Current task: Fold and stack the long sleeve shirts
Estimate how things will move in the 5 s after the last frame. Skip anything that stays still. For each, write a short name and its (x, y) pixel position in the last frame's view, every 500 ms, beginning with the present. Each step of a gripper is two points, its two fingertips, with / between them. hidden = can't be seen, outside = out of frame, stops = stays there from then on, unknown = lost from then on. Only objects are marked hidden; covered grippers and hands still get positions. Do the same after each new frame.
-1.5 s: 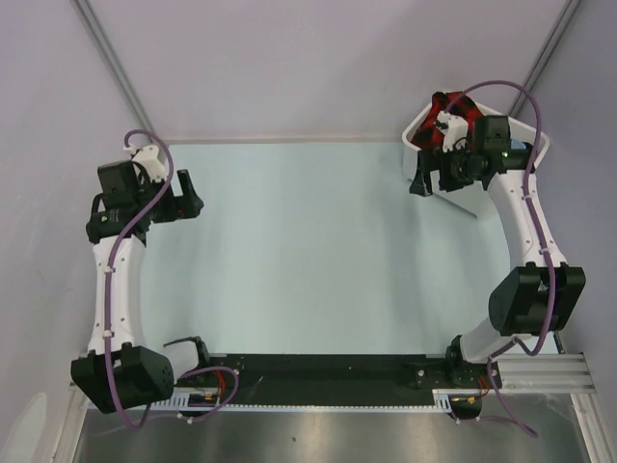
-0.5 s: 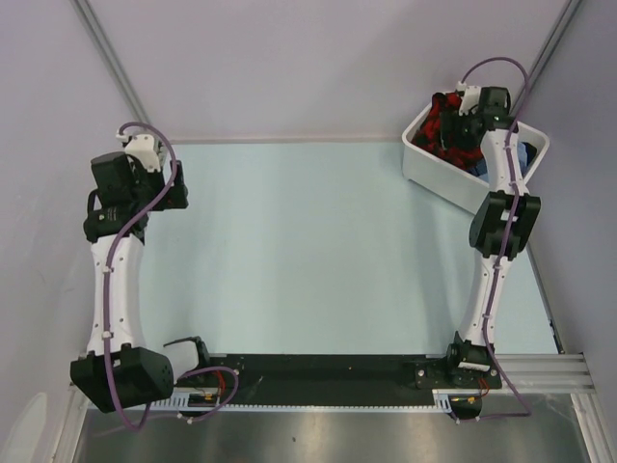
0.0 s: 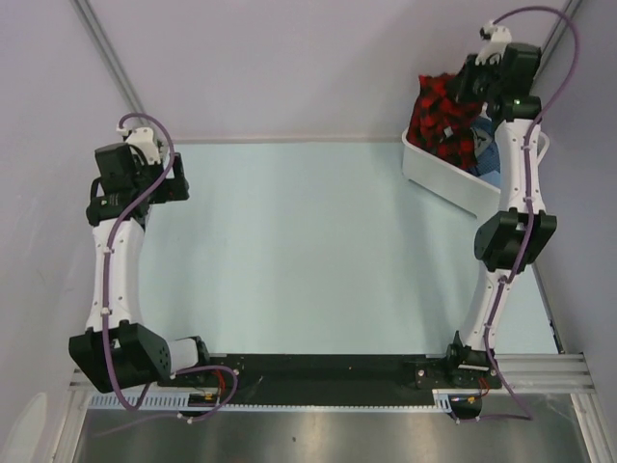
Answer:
red and black plaid shirt: (444, 122) (376, 162) (308, 203) (270, 226) (270, 226) (266, 225) (254, 224) (242, 223) (246, 223) stops
robot's left gripper: (150, 187)/(186, 184) (144, 183)/(179, 178) (142, 204)/(177, 201) (188, 242)/(213, 251) (200, 245)/(222, 250) (206, 254)/(206, 254) (189, 138)/(189, 138) (185, 72)/(185, 72) (218, 79)/(218, 79) (239, 91)/(239, 91) (236, 105)/(236, 105)
robot's right gripper: (445, 85)/(445, 85) (320, 2)/(320, 2) (332, 131)/(359, 116) (312, 225)/(326, 206) (302, 268)/(310, 246) (299, 246)/(299, 246) (320, 167)/(334, 152) (293, 225)/(304, 206) (260, 177)/(273, 151) (265, 160)/(278, 128) (232, 198)/(234, 170)

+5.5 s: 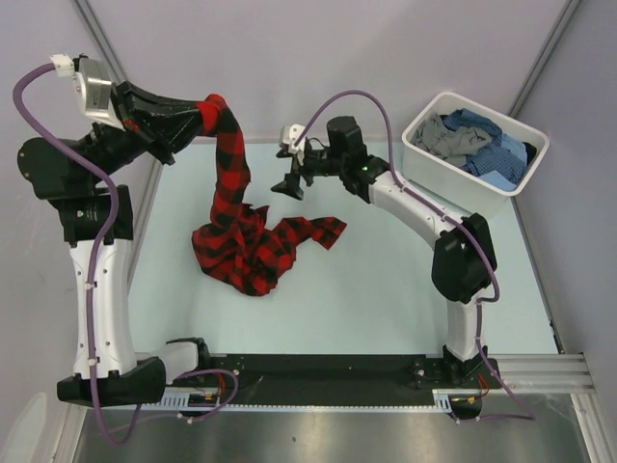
red and black plaid shirt: (247, 225) (247, 225) (258, 199) (300, 183) (303, 191) (300, 191) (306, 191) (299, 191) (305, 142) (293, 136) (302, 170)
robot's left gripper: (216, 105)/(216, 105) (218, 109)/(218, 109) (157, 92)/(167, 91) (213, 207)/(234, 217) (276, 246)/(290, 266) (297, 249)/(308, 273) (270, 227)/(270, 227) (197, 198)/(197, 198) (168, 112)/(168, 112) (121, 92)/(121, 92) (190, 123)/(190, 123)
robot's right gripper: (270, 191)/(274, 160) (230, 190)/(230, 172) (295, 146)/(295, 146) (328, 77)/(328, 77) (329, 93)/(329, 93) (328, 94)/(328, 94) (339, 103)/(339, 103) (381, 119)/(381, 119) (413, 48)/(413, 48) (461, 21)/(461, 21) (388, 65)/(388, 65)

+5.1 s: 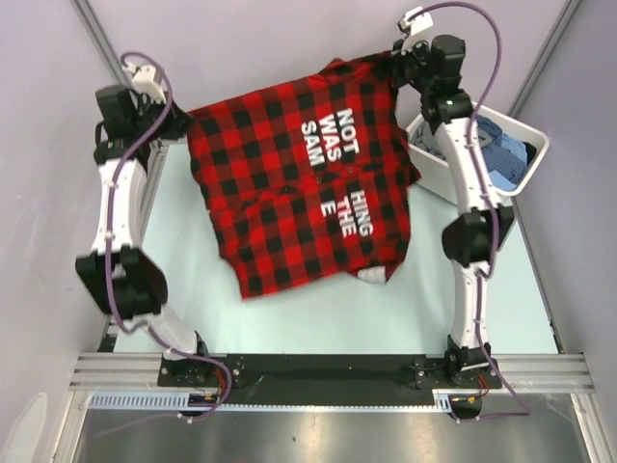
red and black plaid shirt: (304, 176) (282, 91) (298, 156) (302, 199) (305, 233) stops
robot's left gripper: (192, 116)/(192, 116) (139, 23)/(139, 23) (217, 227)/(217, 227) (213, 253)/(213, 253) (211, 275)/(217, 300) (210, 227)/(227, 246) (206, 216)/(226, 235) (206, 218)/(226, 234) (199, 253)/(217, 265) (201, 276)/(217, 279) (206, 272)/(212, 272)
robot's right gripper: (385, 57)/(385, 57) outside (391, 207)/(391, 207) (399, 219)/(399, 219) (407, 288)/(412, 256) (376, 217)/(394, 207) (381, 216)/(381, 216) (320, 250)/(327, 229) (388, 249)/(402, 238) (397, 258)/(411, 250) (402, 264)/(408, 261)

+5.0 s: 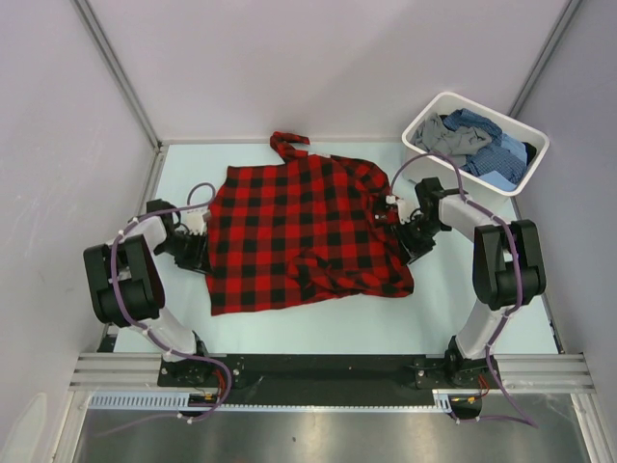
red and black plaid shirt: (305, 233) (300, 240) (294, 246) stops
robot's left gripper: (207, 272)/(212, 272) (200, 285)/(200, 285) (191, 275)/(202, 279) (192, 246)/(204, 250) (195, 244)/(203, 246) (200, 200)/(211, 206) (224, 171)/(234, 178) (222, 185)/(234, 191) (210, 196)/(228, 205) (209, 207)/(226, 216) (210, 222)/(225, 230)
robot's right gripper: (402, 264)/(407, 262) (398, 284)/(398, 284) (389, 262)/(402, 251) (364, 253)/(370, 246) (411, 251)/(418, 246) (388, 194)/(400, 187) (365, 191)/(376, 183) (358, 232)/(369, 224) (363, 237)/(371, 231) (352, 228)/(352, 228) (374, 215)/(374, 215)

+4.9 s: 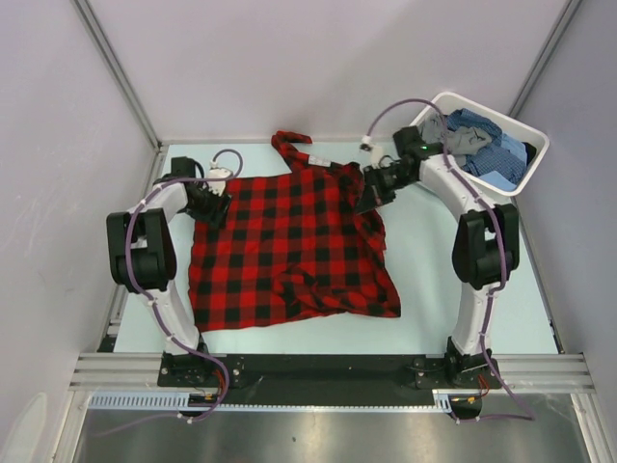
robot's left gripper: (209, 219)/(225, 226) (210, 224)/(225, 232) (214, 211)/(231, 220) (216, 165)/(230, 175) (217, 175)/(229, 184) (216, 173)/(227, 183) (218, 175)/(225, 181) (217, 174)/(225, 181) (217, 175)/(224, 181) (220, 180)/(220, 180) (213, 173)/(213, 173)
robot's right gripper: (357, 212)/(357, 212) (405, 223)/(405, 223) (408, 218)/(421, 219) (351, 160)/(365, 148) (348, 171)/(360, 160) (355, 164)/(360, 159) (359, 167)/(365, 161) (351, 165)/(361, 153) (346, 169)/(354, 156) (360, 161)/(360, 161) (367, 160)/(367, 160)

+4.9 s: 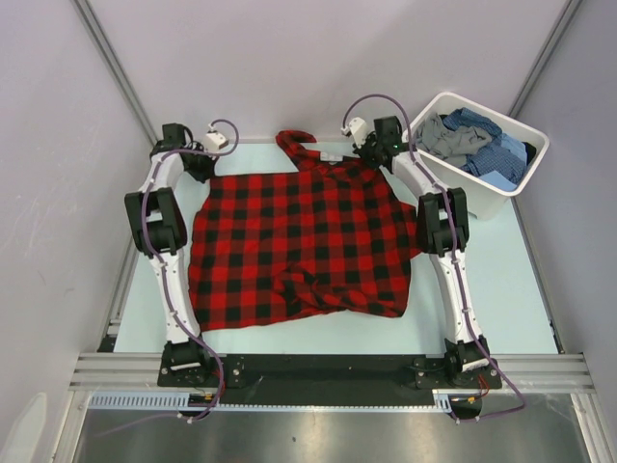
robot's left gripper: (214, 176)/(214, 176) (213, 168)/(213, 168) (216, 173)/(216, 173) (222, 187)/(222, 187) (222, 187)/(222, 187) (221, 185)/(221, 185) (219, 174)/(219, 174) (219, 173)/(219, 173) (218, 172)/(218, 172) (216, 170)/(216, 170) (209, 177)/(209, 177)
robot's right gripper: (366, 160)/(366, 160) (361, 162)/(372, 153) (335, 188)/(343, 177) (309, 295)/(312, 278) (346, 317)/(346, 317) (345, 238)/(348, 217) (345, 159)/(357, 149) (352, 163)/(364, 151) (365, 155)/(365, 155) (361, 150)/(361, 150) (374, 151)/(374, 151)

